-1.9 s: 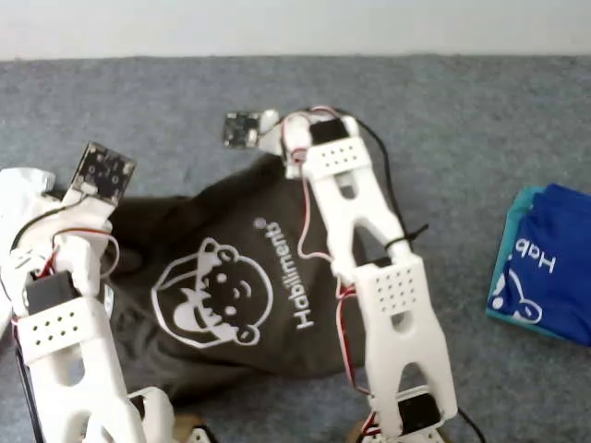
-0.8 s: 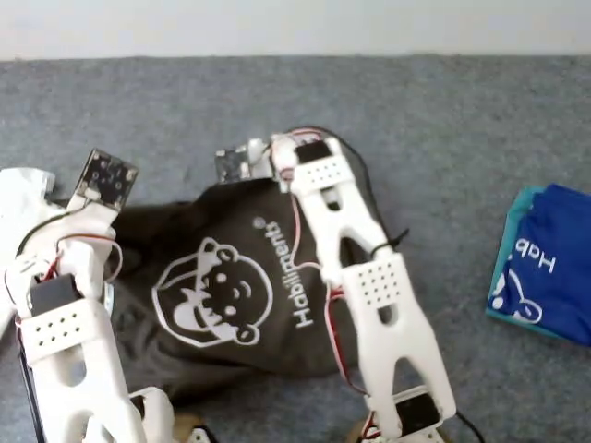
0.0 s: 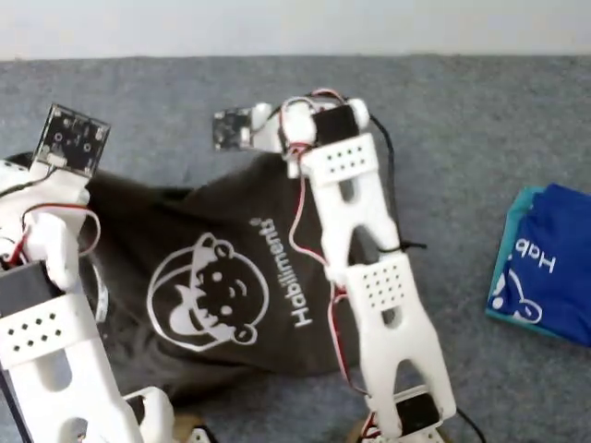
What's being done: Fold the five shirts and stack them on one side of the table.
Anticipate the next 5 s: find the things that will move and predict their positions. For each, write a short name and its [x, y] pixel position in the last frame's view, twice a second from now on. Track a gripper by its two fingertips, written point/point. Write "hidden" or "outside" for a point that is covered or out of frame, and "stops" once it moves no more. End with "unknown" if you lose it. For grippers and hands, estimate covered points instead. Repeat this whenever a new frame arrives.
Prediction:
dark olive printed shirt: [220, 275] [222, 286] [222, 288] [222, 288] [222, 286] [222, 266] [198, 201] [189, 148] [254, 229] [231, 268] [246, 254]
left gripper: [44, 189]/[36, 186] [62, 218]/[53, 214] [68, 225]/[60, 222] [68, 226]/[60, 222] [70, 228]/[62, 225] [49, 205]/[41, 201] outside outside outside [20, 197]/[8, 199] [71, 124]/[61, 127]
right gripper: [318, 160]/[318, 167] [307, 195]/[308, 203] [305, 201]/[306, 208] [304, 203]/[305, 210] [302, 190]/[301, 197] [314, 133]/[313, 141] [383, 65]/[377, 71] [460, 20]/[448, 24] [573, 124]/[559, 126] [506, 182]/[494, 185] [442, 152]/[433, 155]

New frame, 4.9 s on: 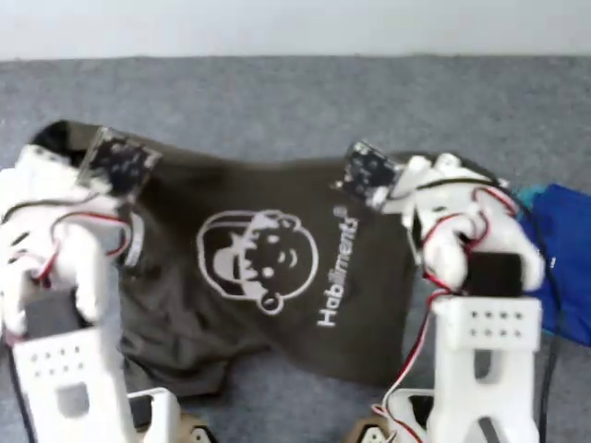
dark olive printed shirt: [245, 258] [249, 235] [240, 192] [253, 224] [263, 251] [261, 262] [259, 265] [261, 266] stops
left gripper: [63, 132]/[54, 135] [102, 94]/[92, 94] [113, 37]/[104, 33] [150, 126]/[143, 126] [175, 208]/[169, 211] [159, 278]/[153, 281] [138, 312]/[133, 316] [151, 341]/[144, 345] [136, 319]/[123, 317] [122, 305]/[101, 300] [130, 284]/[107, 279]
right gripper: [449, 162]/[440, 165] [416, 113]/[407, 115] [407, 71]/[400, 74] [405, 137]/[398, 140] [404, 199]/[398, 203] [421, 232]/[414, 235] [424, 227]/[417, 231] [425, 226]/[419, 230] [445, 227]/[427, 235] [446, 220]/[423, 229] [440, 218]/[416, 225]

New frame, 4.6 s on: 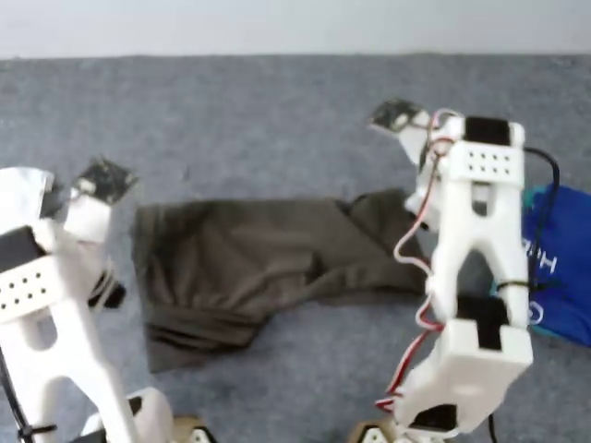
left gripper: [119, 303]/[97, 297] [133, 280]/[109, 275] [147, 257]/[121, 253] [148, 247]/[122, 242] [151, 249]/[125, 243] [146, 238]/[120, 233] [129, 241]/[101, 237] [68, 261]/[39, 261] [25, 286]/[1, 291] [17, 305]/[0, 312] [19, 316]/[1, 323]
right gripper: [445, 219]/[421, 227] [439, 218]/[414, 224] [434, 217]/[407, 221] [426, 211]/[400, 215] [422, 207]/[396, 212] [441, 199]/[415, 204] [421, 209]/[396, 214] [407, 260]/[383, 267] [401, 293]/[381, 299] [392, 287]/[379, 292] [389, 285]/[380, 289]

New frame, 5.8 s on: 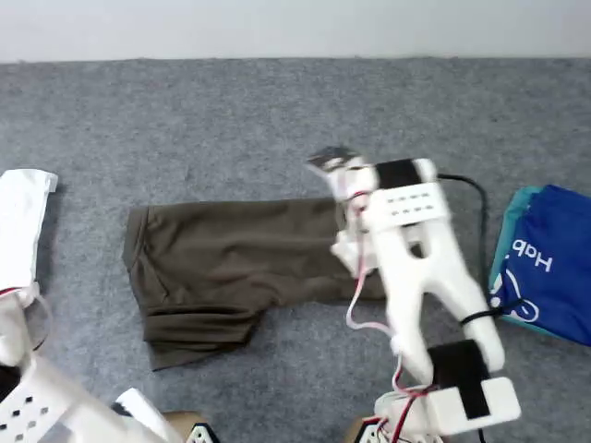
dark olive printed shirt: [260, 267] [260, 267] [260, 267] [260, 267] [260, 267] [260, 267] [267, 259] [276, 246] stops
right gripper: [387, 268]/[362, 278] [251, 318]/[233, 338] [204, 334]/[188, 354] [180, 346]/[164, 366] [187, 344]/[173, 365] [181, 352]/[166, 372] [177, 323]/[171, 329] [196, 258]/[190, 263] [209, 237]/[202, 243] [186, 247]/[179, 253] [207, 233]/[200, 240]

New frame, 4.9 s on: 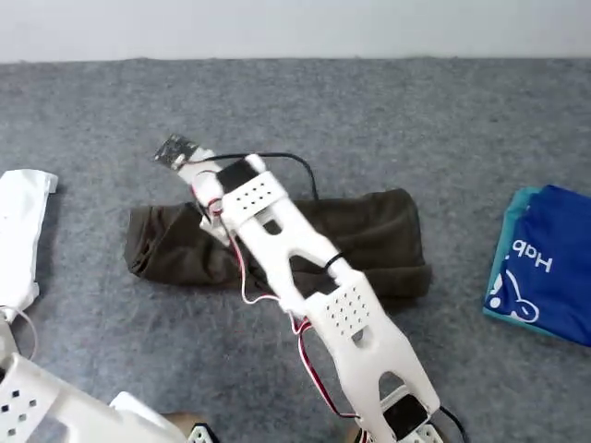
right gripper: [223, 227]/[215, 234] [176, 245]/[170, 251] [196, 237]/[188, 244] [291, 227]/[283, 233] [311, 292]/[303, 297] [320, 293]/[312, 299] [365, 271]/[348, 278] [409, 248]/[383, 257] [401, 224]/[374, 233] [412, 211]/[394, 217] [401, 236]/[389, 238]

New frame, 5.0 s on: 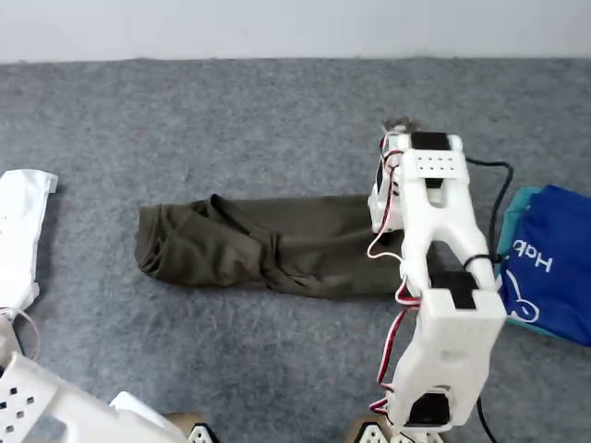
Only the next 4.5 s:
dark olive printed shirt: [290, 246] [307, 243] [324, 241] [308, 240] [269, 239] [253, 239] [252, 238] stops
right gripper: [401, 236]/[389, 238] [410, 225]/[400, 227] [419, 214]/[411, 216] [363, 215]/[356, 218] [263, 224]/[256, 229] [223, 218]/[211, 230] [216, 216]/[199, 234] [194, 235]/[178, 254] [223, 213]/[207, 230] [193, 248]/[178, 265]

